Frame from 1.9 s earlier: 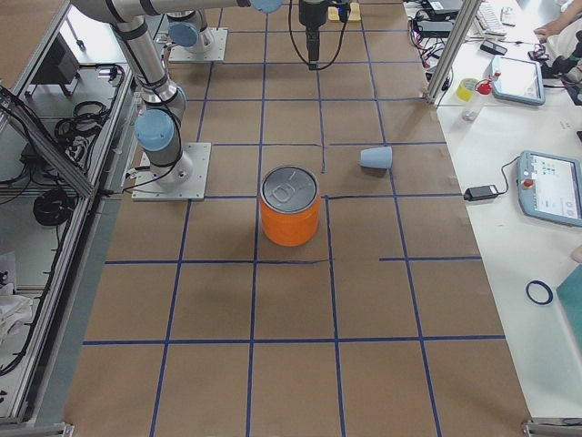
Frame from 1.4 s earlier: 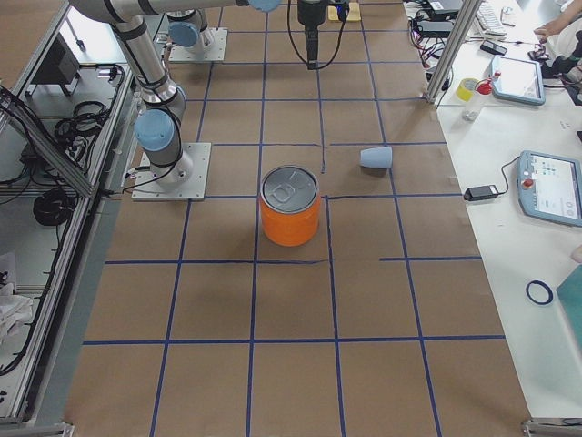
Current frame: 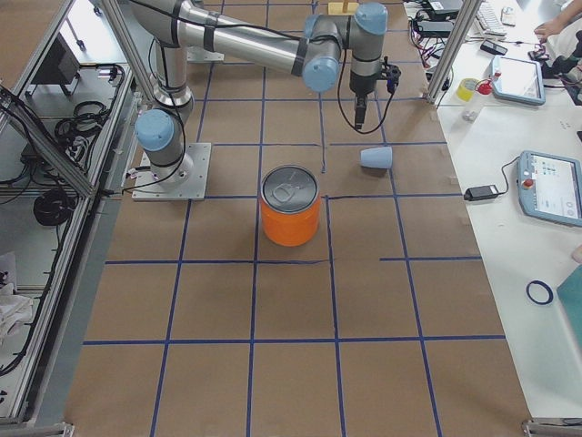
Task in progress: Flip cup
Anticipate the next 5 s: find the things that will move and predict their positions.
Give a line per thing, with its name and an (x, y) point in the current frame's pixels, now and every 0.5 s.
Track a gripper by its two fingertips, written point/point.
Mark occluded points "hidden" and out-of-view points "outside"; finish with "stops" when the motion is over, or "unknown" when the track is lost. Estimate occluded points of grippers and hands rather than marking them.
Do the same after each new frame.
light blue cup: (376, 157) (376, 157) (376, 157) (376, 157) (376, 157) (376, 157) (373, 152) (370, 144) (365, 127) (357, 110) (349, 98)
robot's right gripper: (360, 110)/(358, 129) (373, 139)/(371, 158) (377, 149)/(376, 168) (378, 152)/(381, 171) (384, 152)/(387, 171) (388, 151)/(387, 170) (388, 153)/(385, 171) (379, 153)/(378, 161) (374, 128)/(376, 135) (361, 98)/(364, 104) (348, 87)/(353, 92)

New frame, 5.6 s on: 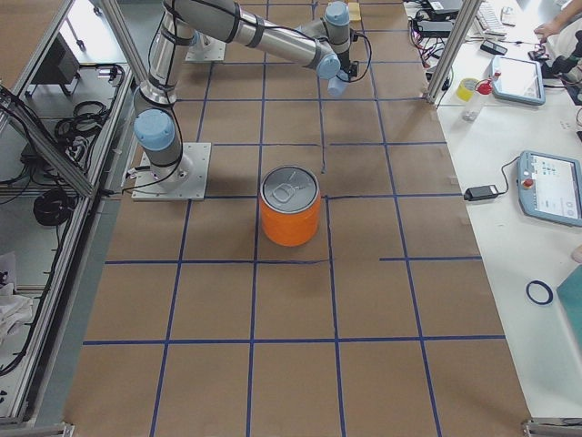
robot's left gripper: outside outside outside outside outside outside (332, 9)/(331, 18) (332, 39)/(332, 45) (330, 62)/(331, 65) (333, 75)/(335, 73) (338, 76)/(338, 75)
robot's right gripper: (337, 80)/(344, 82) (335, 79)/(342, 78) (328, 74)/(335, 74) (326, 75)/(334, 74) (321, 75)/(341, 73) (323, 71)/(344, 72) (332, 69)/(354, 75) (338, 71)/(360, 82) (347, 76)/(364, 90) (352, 73)/(369, 87) (352, 72)/(368, 87)

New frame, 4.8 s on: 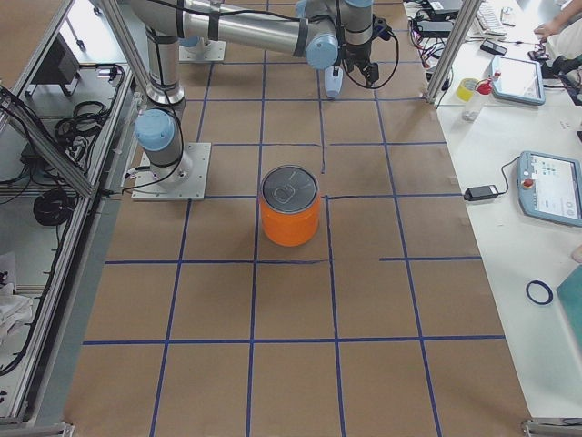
light blue cup: (334, 82) (345, 64) (357, 46) (360, 37) (355, 36) stops
robot's left gripper: (335, 77)/(337, 76) (345, 69)/(345, 69) (362, 44)/(362, 45) (362, 33)/(361, 34) (354, 34)/(354, 35) (350, 37)/(349, 39) (354, 25)/(347, 35) outside/(340, 9) outside outside outside
robot's right gripper: (352, 73)/(369, 87) (350, 69)/(364, 85) (346, 68)/(356, 85) (345, 66)/(351, 85) (332, 63)/(336, 81) (318, 59)/(318, 77) (311, 57)/(308, 75) (315, 60)/(313, 78) stops

